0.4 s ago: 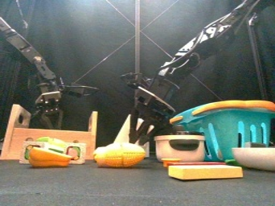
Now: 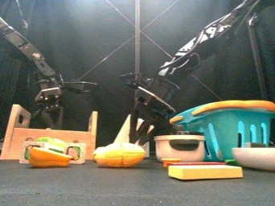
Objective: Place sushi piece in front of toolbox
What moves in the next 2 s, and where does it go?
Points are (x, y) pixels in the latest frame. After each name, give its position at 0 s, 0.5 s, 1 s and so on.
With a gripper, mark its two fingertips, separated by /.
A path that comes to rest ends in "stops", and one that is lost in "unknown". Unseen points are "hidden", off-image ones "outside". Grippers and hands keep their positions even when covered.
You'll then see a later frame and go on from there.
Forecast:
toy sushi piece: hidden (53, 105) (54, 107) (59, 127) (57, 140)
left gripper: (55, 132)/(58, 132) (56, 105)/(60, 100) (59, 105)/(62, 98) (64, 127)/(66, 122) (61, 141)/(64, 136)

